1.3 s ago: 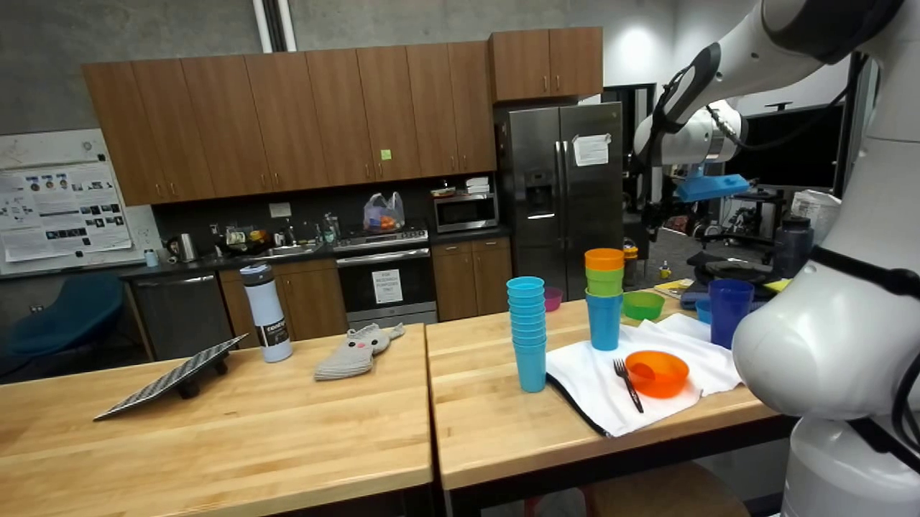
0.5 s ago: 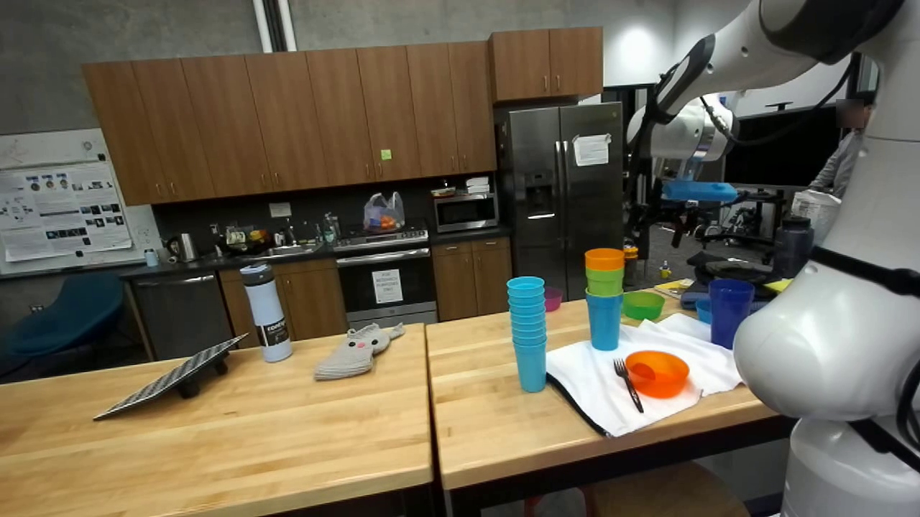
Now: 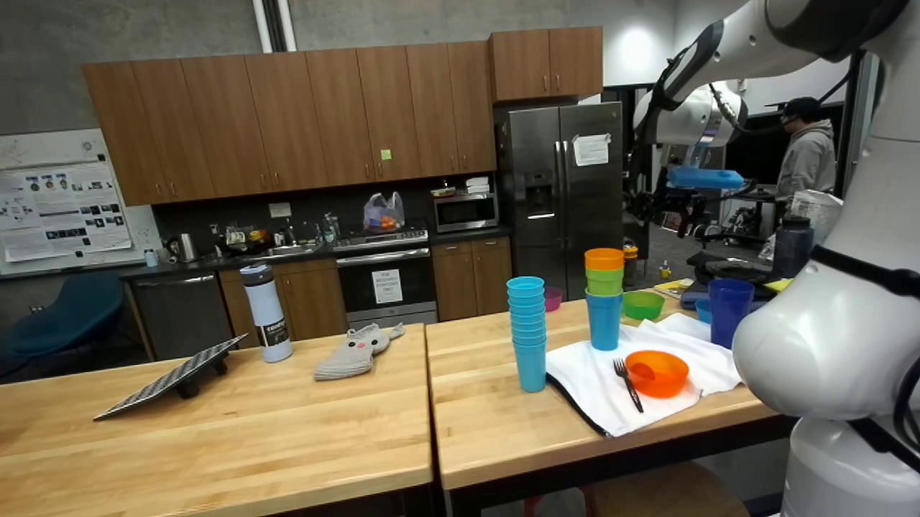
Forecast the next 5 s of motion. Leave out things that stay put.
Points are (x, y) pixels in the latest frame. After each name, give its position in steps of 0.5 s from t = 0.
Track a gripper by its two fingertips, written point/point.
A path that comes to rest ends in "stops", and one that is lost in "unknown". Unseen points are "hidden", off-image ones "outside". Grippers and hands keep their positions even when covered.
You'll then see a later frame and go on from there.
gripper: (678, 239)/(642, 237) (661, 221)/(631, 223) (655, 224)/(632, 228) (651, 225)/(628, 229) (642, 226)/(621, 232) (642, 228)/(622, 234) (642, 228)/(622, 234) (642, 228)/(622, 234) (642, 228)/(622, 234) (638, 233)/(618, 239) (626, 242)/(607, 247)

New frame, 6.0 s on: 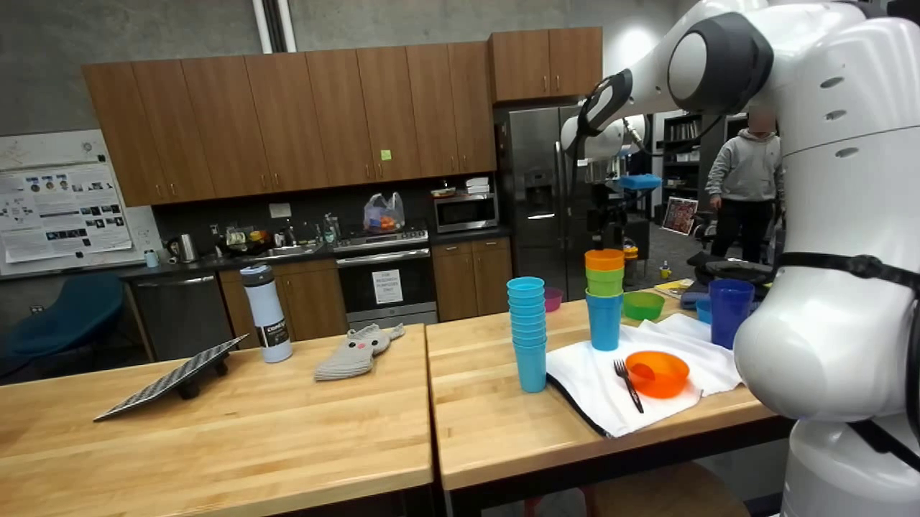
orange plastic cup: (605, 280) (605, 280) (604, 280) (601, 279) (597, 278) (593, 273) (588, 263) (586, 262) (587, 271) (596, 279) (598, 280)
green plastic cup: (605, 294) (605, 294) (604, 294) (601, 293) (597, 292) (594, 288) (590, 277) (587, 276) (587, 285) (596, 293) (598, 294)
yellow plastic cup: (605, 307) (605, 307) (604, 307) (602, 306) (599, 305) (595, 301) (591, 293) (588, 293) (589, 300) (596, 306) (598, 307)
gripper: (618, 246)/(601, 251) (611, 251)/(595, 256) (609, 256)/(600, 260) (607, 259)/(607, 260) (605, 259)/(604, 260) (599, 255)/(598, 255) (594, 240)/(593, 241) (592, 239)/(592, 240) (593, 252)/(593, 253) (608, 261)/(607, 261) (611, 261)/(609, 263)

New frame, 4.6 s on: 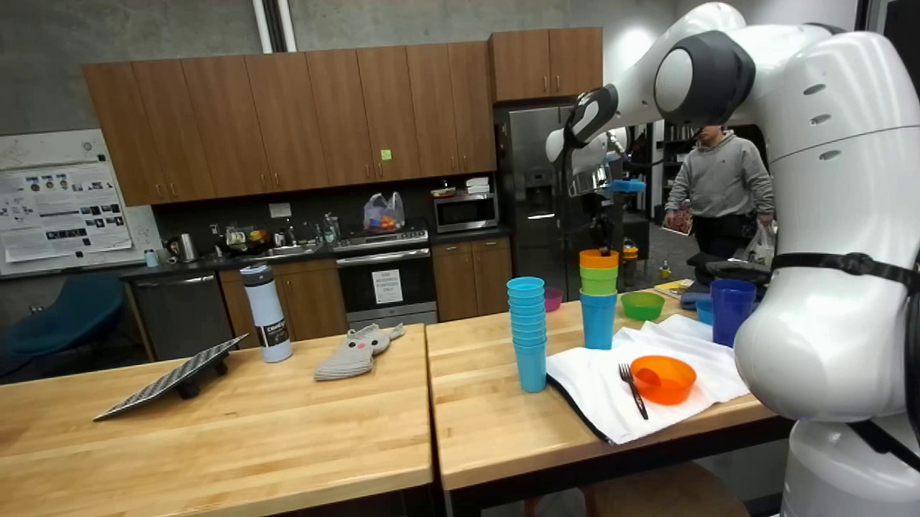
gripper: (610, 261)/(608, 262) (611, 261)/(609, 263) (616, 257)/(609, 261) (614, 250)/(604, 258) (607, 252)/(600, 259) (603, 256)/(601, 258) (602, 257)/(601, 257) (601, 256)/(601, 256) (599, 250)/(599, 250) stops

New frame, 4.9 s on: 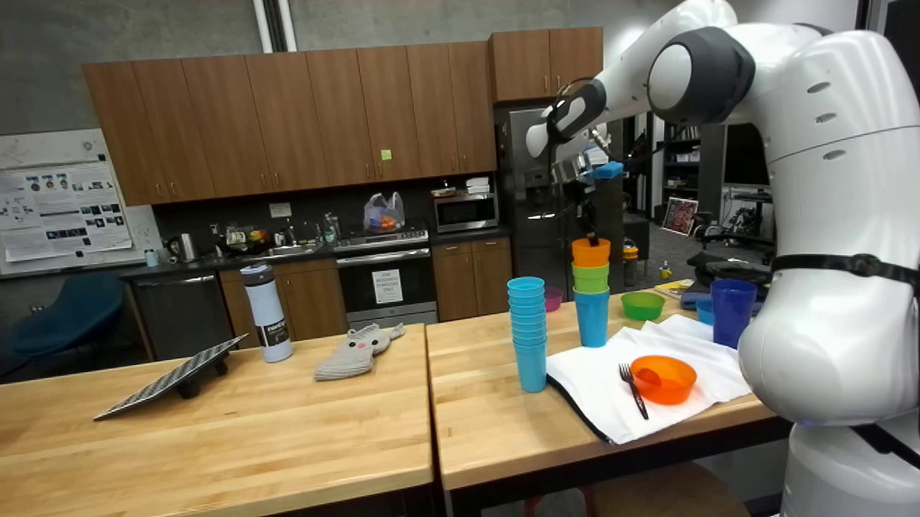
orange plastic cup: (591, 269) (589, 265) (588, 248) (585, 234) (587, 220) (602, 206) (631, 210) (634, 247) (634, 269) (633, 281) (629, 293)
gripper: (597, 245)/(596, 245) (596, 242)/(595, 243) (594, 225)/(594, 226) (592, 211)/(592, 211) (592, 196)/(592, 196) (610, 175)/(609, 176) (643, 185)/(643, 186) (649, 226)/(649, 226) (650, 247)/(649, 247) (648, 260)/(648, 260) (641, 271)/(640, 271)

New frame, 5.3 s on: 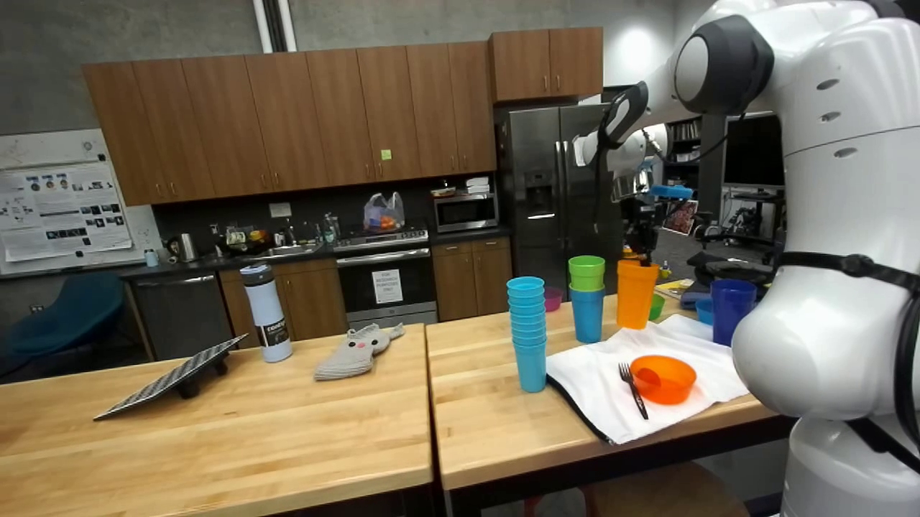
orange plastic cup: (635, 294) (652, 280) (637, 279) (630, 287) (631, 297) stops
gripper: (648, 270)/(648, 270) (663, 255)/(663, 255) (648, 253)/(648, 254) (643, 267)/(642, 267) (647, 278)/(646, 278) (652, 278)/(647, 280) (652, 277)/(646, 280) (657, 268)/(643, 275) (653, 252)/(635, 263) (646, 248)/(626, 259) (633, 218)/(614, 230)

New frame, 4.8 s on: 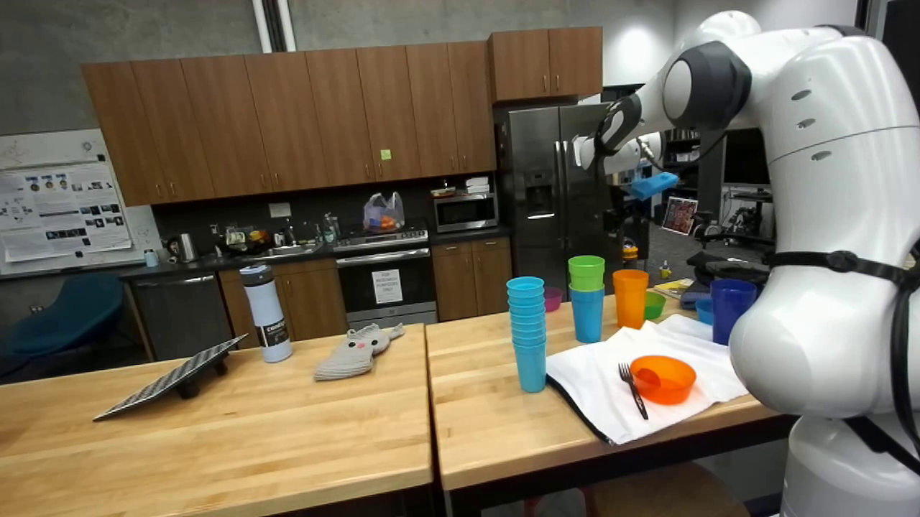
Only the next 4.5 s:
gripper: (637, 232)/(617, 244) (623, 211)/(603, 222) (602, 234)/(584, 240) (607, 243)/(590, 248) (602, 245)/(590, 250) (608, 251)/(598, 259) (609, 261)/(599, 269) (599, 264)/(594, 269) (593, 264)/(592, 265) (589, 257)/(589, 258)

